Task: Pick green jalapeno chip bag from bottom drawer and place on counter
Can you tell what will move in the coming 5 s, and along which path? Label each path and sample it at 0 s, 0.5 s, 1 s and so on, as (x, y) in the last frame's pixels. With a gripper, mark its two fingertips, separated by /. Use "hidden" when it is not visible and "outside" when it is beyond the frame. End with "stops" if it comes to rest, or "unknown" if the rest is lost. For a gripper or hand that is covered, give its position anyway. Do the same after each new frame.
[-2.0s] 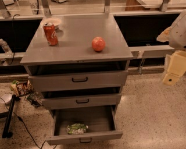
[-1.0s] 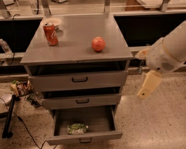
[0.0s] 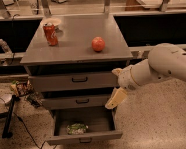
robot gripper: (112, 71)/(107, 108) (110, 86)/(104, 118) (109, 97)/(102, 124) (108, 101)/(100, 126) (105, 103)/(97, 126) (99, 107)/(92, 128) (93, 111)/(86, 130) (89, 113)/(82, 132) (85, 115)/(78, 133) (83, 117)/(77, 131) (80, 120)/(76, 128)

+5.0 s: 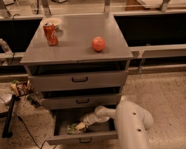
green jalapeno chip bag: (77, 129) (77, 127) (79, 123) (87, 123) (98, 127) (102, 130) (101, 123) (101, 117) (101, 111) (100, 102) (100, 89)
robot gripper: (80, 120)/(76, 128) (78, 121)/(77, 125) (78, 120)/(79, 123) (86, 120)/(86, 122) (98, 125)/(98, 127) (102, 125)/(102, 128) (102, 119)/(102, 121) (102, 113)/(102, 115) (103, 107)/(103, 109) (103, 98)/(103, 100) (104, 84)/(104, 86)

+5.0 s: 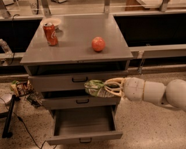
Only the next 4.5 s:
green jalapeno chip bag: (100, 89) (98, 76) (97, 74) (90, 60) (84, 46) (77, 33) (69, 20) (77, 21) (85, 22) (84, 32)
robot gripper: (104, 84)/(104, 86) (103, 70)/(103, 74) (102, 68)/(103, 72) (95, 53)/(95, 57) (88, 38)/(88, 42) (79, 24)/(80, 28) (69, 10)/(70, 15) (76, 12)/(77, 16) (83, 14)/(84, 18) (82, 12)/(87, 29)

